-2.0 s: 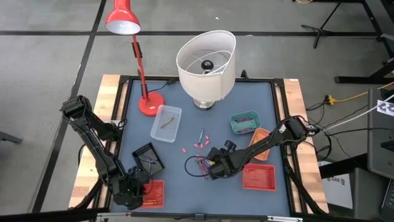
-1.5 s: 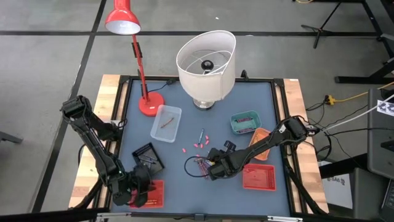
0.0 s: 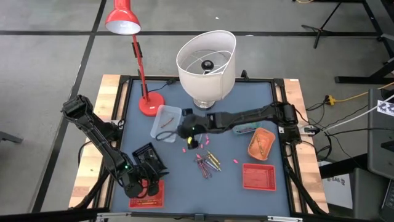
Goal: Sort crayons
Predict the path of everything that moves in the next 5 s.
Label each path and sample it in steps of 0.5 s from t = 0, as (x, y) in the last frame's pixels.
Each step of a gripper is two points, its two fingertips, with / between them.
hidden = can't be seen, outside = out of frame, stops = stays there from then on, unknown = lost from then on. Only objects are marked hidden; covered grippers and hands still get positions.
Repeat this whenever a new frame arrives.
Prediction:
tan crayon: (169, 134) (163, 126) (163, 129) (163, 129) (163, 128) (163, 128) (163, 128) hidden hidden hidden hidden
robot's left gripper: (169, 170)/(169, 173) (169, 169)/(169, 173) (169, 168)/(170, 172) (169, 168)/(170, 172) (169, 168)/(170, 172) (176, 161)/(177, 165) (189, 154)/(190, 158) (197, 143)/(198, 146) (200, 135)/(201, 138) (213, 130)/(213, 133) (208, 129)/(209, 132)
robot's right gripper: (179, 130)/(179, 129) (169, 127)/(169, 127) (169, 132)/(169, 131) (168, 131)/(168, 131) (169, 133)/(168, 129) (176, 133)/(175, 128) (195, 144)/(194, 139) (216, 145)/(215, 141) (231, 141)/(230, 137) stops

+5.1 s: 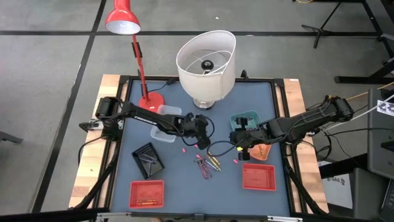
robot's left gripper: (206, 130)/(207, 132) (202, 133)/(204, 136) (202, 136)/(203, 138) (202, 137)/(203, 138) (205, 137)/(205, 137) (218, 142)/(218, 142) (225, 145)/(225, 145) (227, 144)/(227, 145) (228, 144)/(228, 144) (228, 144)/(228, 144) (228, 144)/(228, 148)
robot's right gripper: (230, 142)/(230, 138) (230, 142)/(230, 138) (230, 142)/(230, 138) (230, 142)/(230, 138) (230, 142)/(230, 138) (230, 142)/(230, 138) (230, 143)/(229, 138) (230, 145)/(230, 141) (230, 145)/(230, 141) (230, 144)/(230, 142) (233, 147)/(233, 146)

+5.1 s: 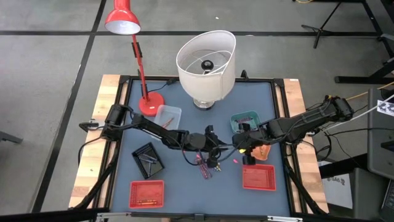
light blue crayon: (227, 145) (242, 166) (253, 175) (254, 176) (254, 176) (254, 176) (254, 182) (254, 185) stops
robot's left gripper: (227, 146)/(228, 149) (227, 147)/(228, 151) (227, 148)/(228, 151) (227, 149)/(227, 153) (218, 156)/(218, 159) (207, 155)/(207, 159) (204, 157)/(204, 160) (202, 156)/(202, 160) (202, 156)/(202, 158) (203, 152)/(203, 153) (204, 153)/(204, 153)
robot's right gripper: (235, 149)/(235, 148) (246, 165)/(246, 164) (261, 175)/(261, 174) (260, 178)/(260, 177) (259, 178)/(260, 177) (259, 179)/(260, 176) (259, 180)/(260, 175) (259, 180)/(260, 175) (259, 180)/(260, 175) (259, 180)/(260, 175) (260, 185)/(261, 179)

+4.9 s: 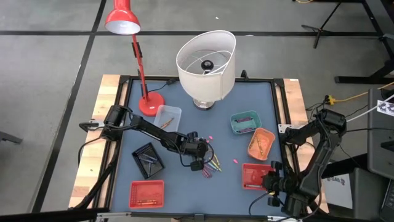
robot's left gripper: (203, 152)/(203, 153) (206, 153)/(206, 153) (215, 152)/(215, 152) (209, 149)/(209, 150) (208, 147)/(208, 150) (205, 148)/(205, 151) (204, 149)/(204, 150) (206, 150)/(206, 150) (209, 149)/(210, 149) (211, 149)/(211, 149) (210, 156)/(210, 156)
robot's right gripper: (260, 183)/(261, 177) (261, 187)/(261, 181) (260, 187)/(260, 181) (259, 187)/(260, 181) (259, 187)/(259, 181) (256, 186)/(257, 180) (253, 185)/(254, 179) (249, 181)/(250, 175) (243, 173)/(245, 167) (235, 162)/(238, 157) (232, 158)/(234, 153)

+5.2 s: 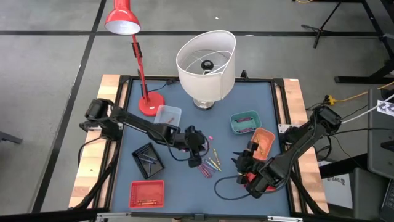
robot's left gripper: (206, 150)/(206, 150) (190, 144)/(190, 144) (188, 148)/(188, 148) (189, 146)/(190, 148) (190, 147)/(190, 147) (190, 136)/(190, 136) (172, 121)/(172, 121) (171, 119)/(172, 120) (171, 123)/(172, 125) (170, 139)/(172, 142) (175, 161)/(176, 164)
robot's right gripper: (232, 158)/(234, 153) (232, 158)/(234, 153) (232, 159)/(233, 154) (232, 159)/(233, 154) (231, 159)/(233, 154) (227, 163)/(229, 157) (223, 162)/(225, 157) (217, 153)/(220, 149) (215, 150)/(219, 146) stops

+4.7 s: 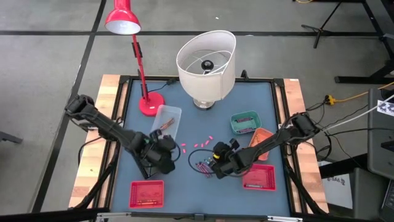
robot's left gripper: (172, 149)/(173, 151) (175, 166)/(176, 169) (177, 166)/(178, 169) (180, 166)/(180, 169) (187, 169)/(187, 172) (191, 168)/(191, 171) (196, 166)/(196, 169) (199, 164)/(199, 167) (204, 166)/(204, 170) (204, 170)/(204, 173) (204, 174)/(203, 176)
robot's right gripper: (214, 152)/(217, 148) (214, 154)/(217, 150) (216, 157)/(219, 154) (218, 156)/(219, 154) (218, 154)/(218, 154) (219, 154)/(219, 154) (229, 148)/(229, 147) (251, 144)/(251, 144) (255, 145)/(255, 145) (258, 145)/(258, 145) (257, 146)/(259, 145)

